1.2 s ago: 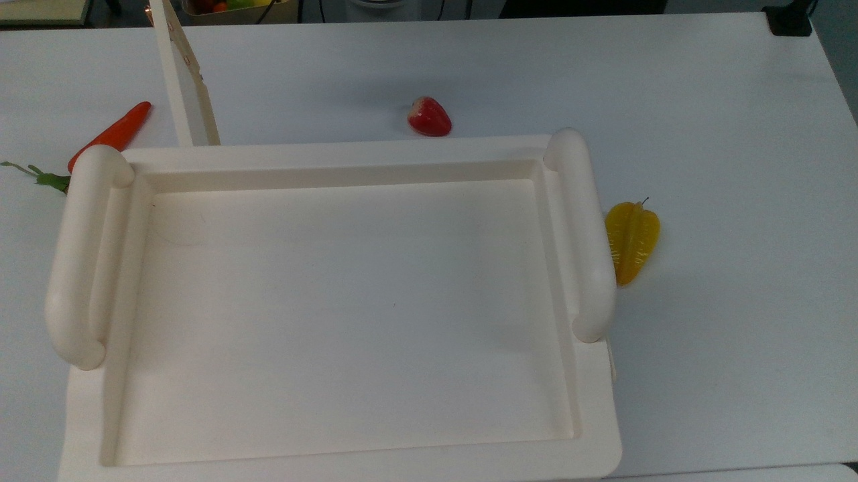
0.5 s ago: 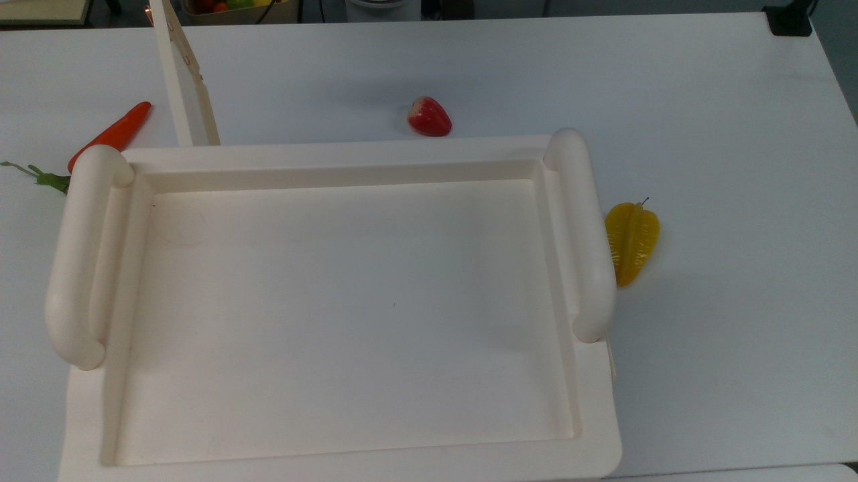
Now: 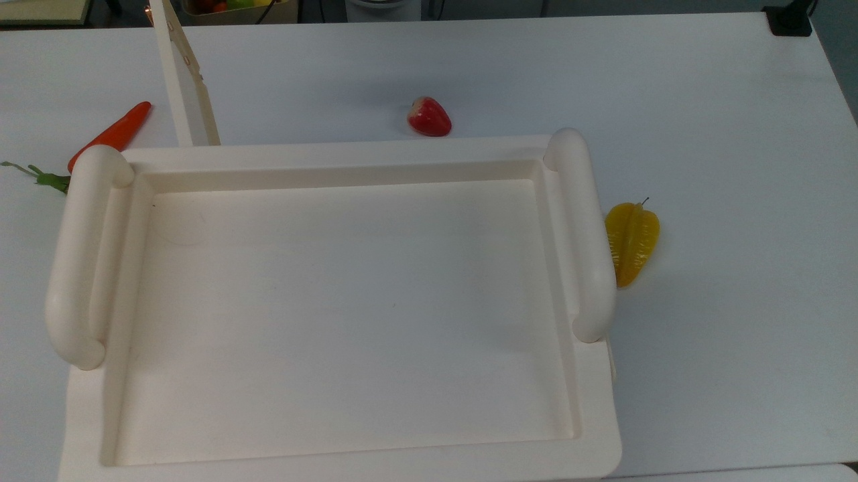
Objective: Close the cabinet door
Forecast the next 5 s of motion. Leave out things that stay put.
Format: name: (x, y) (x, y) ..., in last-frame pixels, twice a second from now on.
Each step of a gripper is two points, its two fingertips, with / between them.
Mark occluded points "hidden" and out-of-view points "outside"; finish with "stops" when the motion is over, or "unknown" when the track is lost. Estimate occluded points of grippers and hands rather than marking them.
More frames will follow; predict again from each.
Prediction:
cream cabinet door: (196, 118) (196, 118) (196, 118) (196, 118) (205, 117) (239, 120) (288, 132) (324, 151) hidden hidden hidden
gripper: outside outside outside outside (134, 54)/(134, 53) (189, 69)/(190, 68) (276, 81)/(277, 80) (345, 134)/(345, 134) (373, 193)/(374, 193) (372, 216)/(375, 215) (376, 184)/(379, 183)

